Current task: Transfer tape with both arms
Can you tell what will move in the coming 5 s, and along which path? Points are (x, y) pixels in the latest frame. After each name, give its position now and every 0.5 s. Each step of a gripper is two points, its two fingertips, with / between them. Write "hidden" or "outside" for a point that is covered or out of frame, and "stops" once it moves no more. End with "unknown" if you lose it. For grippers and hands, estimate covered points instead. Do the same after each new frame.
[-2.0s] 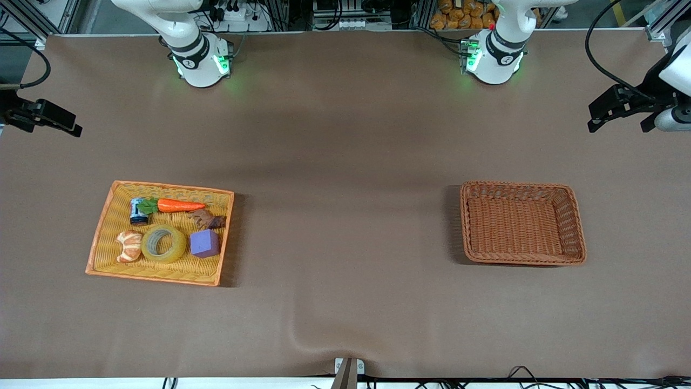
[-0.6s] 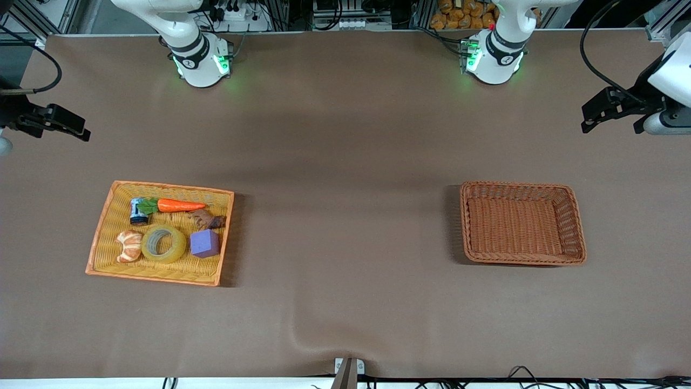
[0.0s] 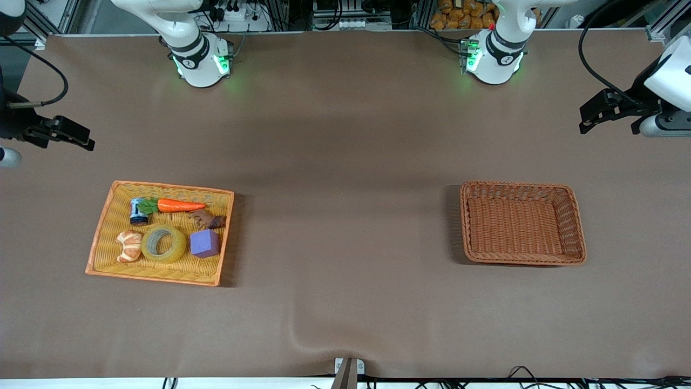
yellow tape roll: (164, 244) (164, 244) (164, 244) (164, 244) (164, 244) (160, 245) (138, 240) hidden (245, 233) (328, 234) (357, 234)
robot's right gripper: (49, 144)/(92, 147) (89, 201)/(126, 200) (141, 243)/(172, 239) (153, 247)/(181, 241) (160, 241)/(185, 236) (171, 241)/(177, 240) (162, 237)/(169, 235) (176, 229)/(183, 225) (251, 218)/(256, 212) (335, 219)/(339, 212) (363, 221)/(366, 215)

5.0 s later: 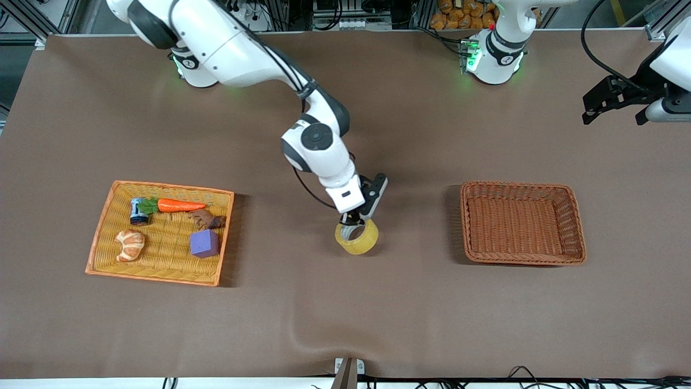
yellow tape roll: (356, 234) (364, 231) (364, 231) (364, 231) (364, 231) (364, 231) (364, 231) (386, 231) (417, 231) (449, 231) (509, 222)
robot's left gripper: (586, 121)/(635, 121) (574, 130)/(623, 131) (468, 169)/(509, 170) (374, 193)/(408, 192) (371, 211)/(400, 208) (362, 226)/(390, 222) (364, 233)/(392, 229) (367, 233)/(385, 230) (376, 239)/(383, 238) (449, 239)/(458, 238) (533, 223)/(542, 222)
robot's right gripper: (362, 222)/(365, 216) (346, 237)/(361, 216) (259, 240)/(287, 216) (156, 244)/(190, 228) (83, 211)/(123, 201) (61, 158)/(100, 157) (47, 146)/(88, 146) (42, 149)/(84, 149) (35, 151)/(78, 150) stops

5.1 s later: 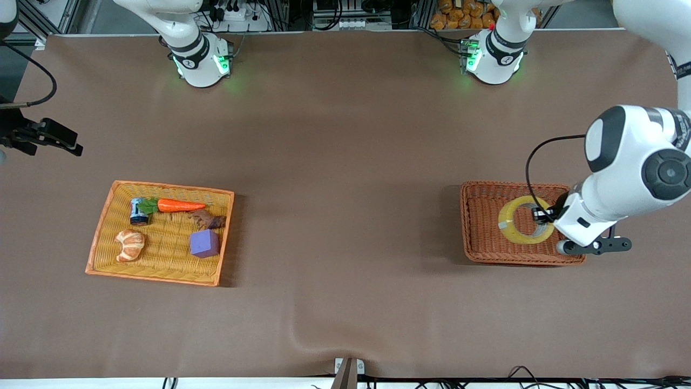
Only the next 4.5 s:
robot's left gripper: (540, 220)/(549, 220) (543, 218)/(550, 217) (545, 220)/(551, 219) (542, 223)/(556, 221) (525, 215)/(560, 211) (566, 184)/(612, 179) (583, 159)/(633, 155) (598, 149)/(647, 149) (599, 143)/(648, 143) (597, 138)/(646, 139)

